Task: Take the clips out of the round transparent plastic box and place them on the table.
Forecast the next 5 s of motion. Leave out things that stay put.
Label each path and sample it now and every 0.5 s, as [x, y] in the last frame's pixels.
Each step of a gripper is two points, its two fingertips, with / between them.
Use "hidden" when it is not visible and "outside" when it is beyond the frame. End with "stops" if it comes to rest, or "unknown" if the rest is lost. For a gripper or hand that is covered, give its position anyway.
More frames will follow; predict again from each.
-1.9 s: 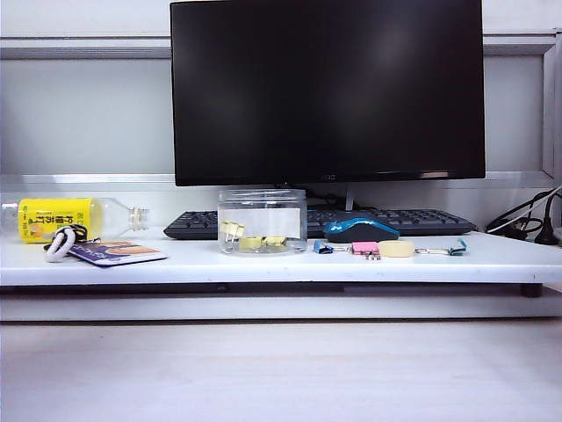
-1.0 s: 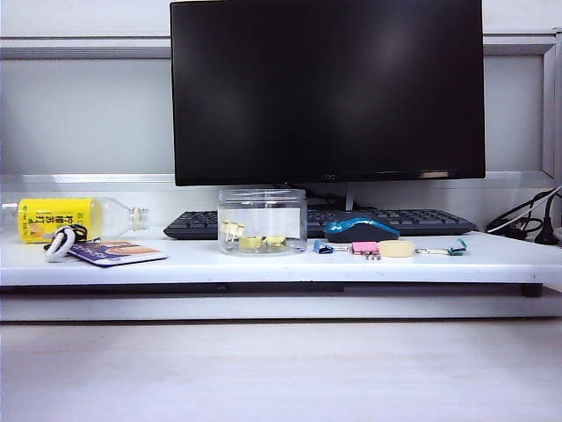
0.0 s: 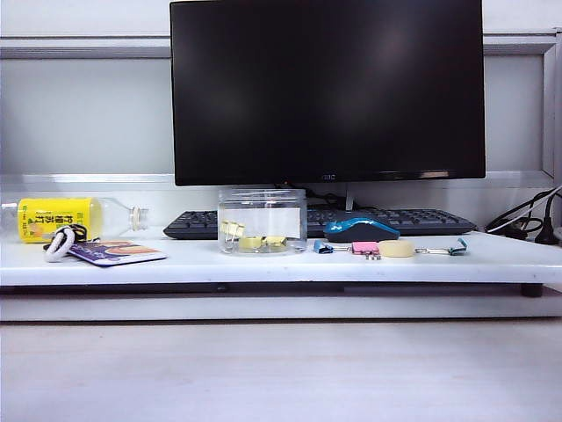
yellow binder clip: [232, 232] [232, 232] [232, 232] [232, 232] [232, 232] [232, 232] [232, 232] [233, 232] [223, 233] stops
robot's left gripper: outside outside outside [167, 113]/[190, 97] [216, 102]/[237, 90] [249, 160]/[271, 155] [261, 191]/[284, 191] [265, 216]/[298, 213] [271, 230]/[304, 227] [257, 189]/[285, 189] [252, 197]/[281, 193]
robot's right gripper: outside outside/[427, 1] [322, 54]/[346, 85] [346, 69]/[370, 94] [371, 57]/[396, 77] [372, 59]/[397, 78] [377, 67]/[402, 87] [378, 69]/[403, 88] [378, 69]/[403, 89] stops

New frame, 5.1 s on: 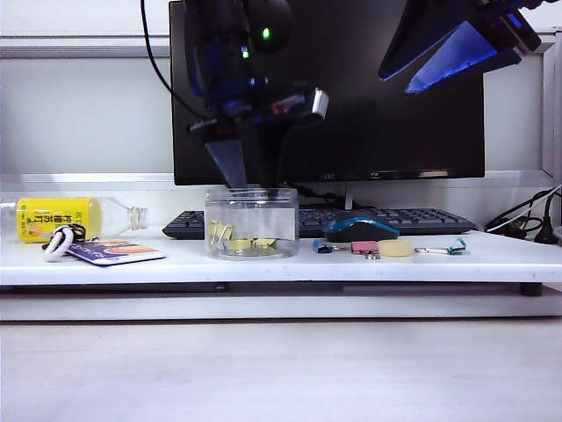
yellow binder clip: [265, 243] [267, 244] [267, 244] [261, 245] [258, 245] [254, 243] [249, 236] [256, 188] [235, 171] [177, 173] [174, 214]
yellow binder clip: [241, 244] [242, 245] [243, 246] [237, 247] [234, 247] [231, 246] stops
robot's left gripper: [252, 205]/[281, 201] [254, 218]/[282, 215] [259, 230]/[287, 227] [262, 243]/[290, 240] [259, 248]/[281, 249] [256, 251]/[273, 253] [257, 243]/[271, 247] [268, 188]/[282, 188] [238, 173]/[253, 173] [184, 174]/[199, 172] [180, 219]/[195, 218]
robot's right gripper: [379, 74]/[405, 92] [378, 73]/[404, 91] [377, 73]/[402, 90] [375, 82]/[400, 99] [380, 86]/[405, 100] [377, 83]/[403, 97] [377, 83]/[402, 97] [380, 85]/[405, 98] [408, 99]/[435, 108] [403, 93]/[429, 103] [400, 91]/[426, 102]

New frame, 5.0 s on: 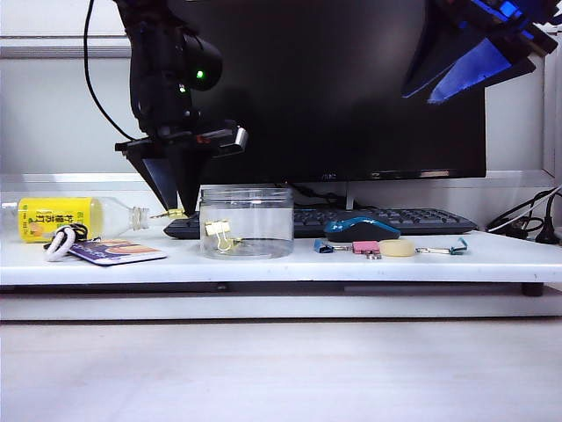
round transparent plastic box: [246, 223] [246, 223] [246, 223] [246, 223] [246, 223] [245, 223] [239, 223] [231, 223] stops
yellow binder clip: [174, 214] [170, 225] [170, 239] [170, 244] stops
yellow binder clip: [227, 244] [227, 244] [227, 244] [227, 244] [227, 244] [227, 244] [222, 244] [216, 244] stops
yellow binder clip: [218, 231] [218, 231] [218, 231] [218, 231] [218, 231] [217, 231] [212, 231] [206, 231] [204, 232] [199, 232] [203, 234]
robot's left gripper: [180, 218]/[195, 217] [175, 230]/[194, 228] [166, 228]/[193, 228] [205, 146]/[232, 135] [235, 179]/[260, 177] [230, 206]/[255, 207] [222, 219]/[246, 225] [225, 235]/[244, 240] [229, 241]/[240, 245] [223, 244]/[240, 249] [228, 252]/[241, 256]

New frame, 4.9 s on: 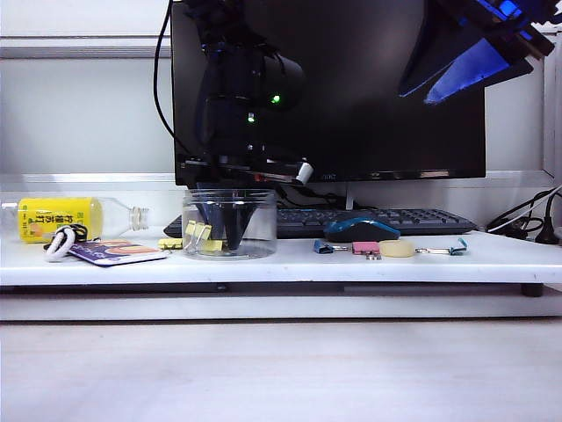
yellow binder clip: [212, 245] [223, 242] [234, 242] [234, 242] [230, 243] [225, 244] [223, 245] [219, 245] [216, 245] [219, 243] [223, 242]
yellow binder clip: [198, 233] [218, 239] [219, 239] [219, 239] [216, 239] [213, 239] [212, 240] [209, 240] [207, 240] [213, 240] [216, 240]
robot's left gripper: [224, 249]/[241, 254] [239, 252]/[249, 256] [254, 215]/[264, 217] [239, 201]/[266, 205] [223, 221]/[252, 224] [228, 234]/[257, 236] [228, 241]/[257, 244] [222, 242]/[242, 247] [222, 248]/[242, 253] [218, 249]/[237, 256] [226, 250]/[237, 255]

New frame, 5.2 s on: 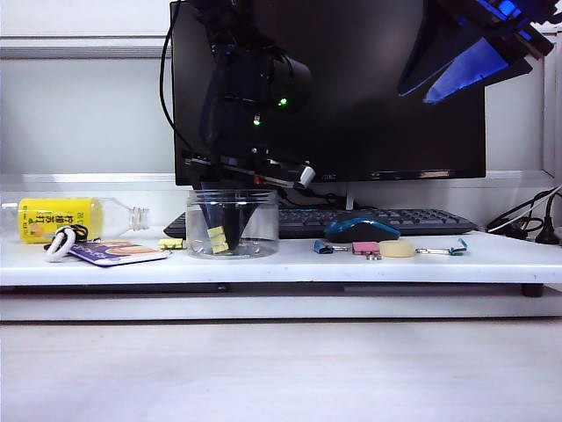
round transparent plastic box: [233, 224] [244, 223] stops
yellow binder clip: [224, 241] [237, 217] [208, 187] [178, 158] [160, 160] [164, 209] [165, 238] [168, 241] stops
yellow binder clip: [216, 240] [228, 238] stops
robot's left gripper: [227, 250]/[238, 255] [236, 223]/[247, 227] [236, 190]/[247, 193] [209, 133]/[221, 135] [147, 155]/[159, 154] [158, 224]/[170, 224] [156, 223]/[180, 223] [157, 187]/[181, 185] [238, 147]/[255, 140] [230, 181]/[252, 180] [237, 180]/[262, 178]

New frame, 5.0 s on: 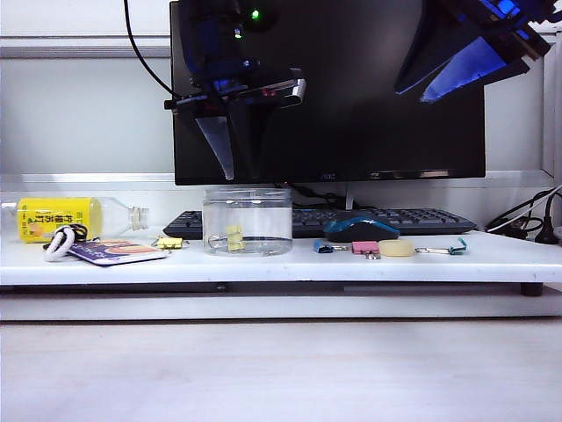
round transparent plastic box: [248, 222] [248, 222] [247, 222] [244, 223] [234, 223] [227, 224] stops
yellow binder clip: [232, 238] [232, 238] [231, 238] [227, 239] [217, 239] [211, 241] [221, 238] [230, 230] [254, 176] [304, 151] [326, 187]
robot's left gripper: [237, 180]/[261, 178] [234, 189]/[262, 185] [231, 206]/[260, 203] [228, 221]/[257, 219] [218, 227]/[244, 228] [214, 238]/[239, 240] [227, 240]/[240, 240] [234, 235]/[247, 236] [252, 173]/[264, 172] [312, 141]/[324, 137] [329, 198]/[342, 195]
robot's right gripper: [394, 87]/[419, 100] [394, 87]/[419, 100] [393, 87]/[419, 100] [393, 86]/[418, 100] [393, 86]/[418, 100] [393, 86]/[418, 99] [393, 86]/[418, 99] [394, 87]/[420, 100] [413, 96]/[440, 105] [459, 104]/[487, 111] [455, 102]/[483, 110]

